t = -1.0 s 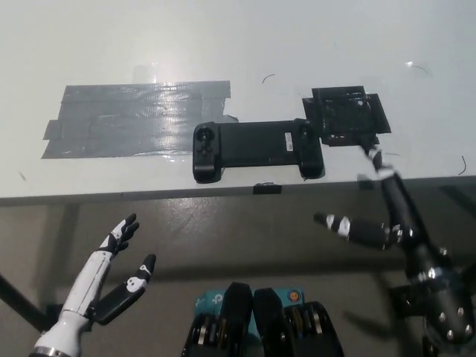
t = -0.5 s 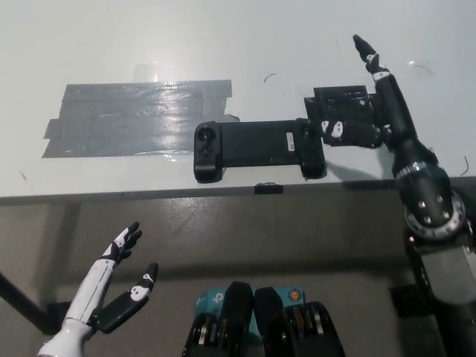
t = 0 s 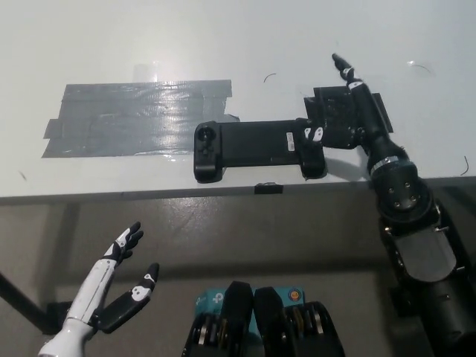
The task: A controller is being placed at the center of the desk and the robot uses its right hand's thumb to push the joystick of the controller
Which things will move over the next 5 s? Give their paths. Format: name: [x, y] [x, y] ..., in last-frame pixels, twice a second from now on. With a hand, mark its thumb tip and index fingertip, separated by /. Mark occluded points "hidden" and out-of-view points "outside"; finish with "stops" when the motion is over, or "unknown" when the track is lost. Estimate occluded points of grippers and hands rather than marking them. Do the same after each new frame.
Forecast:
left robot hand: [155, 264]/[138, 222] [155, 262]/[138, 221] [154, 261]/[138, 220] [154, 259]/[138, 218] [154, 257]/[139, 216] [155, 254]/[139, 214] stops
right robot hand: [297, 132]/[334, 54] [298, 140]/[333, 72] [297, 137]/[336, 72] [299, 136]/[339, 79] [300, 132]/[342, 80] [302, 126]/[346, 72] [305, 123]/[350, 74] [308, 111]/[351, 56] [310, 78]/[361, 10] [314, 77]/[380, 0] [307, 203]/[364, 96]

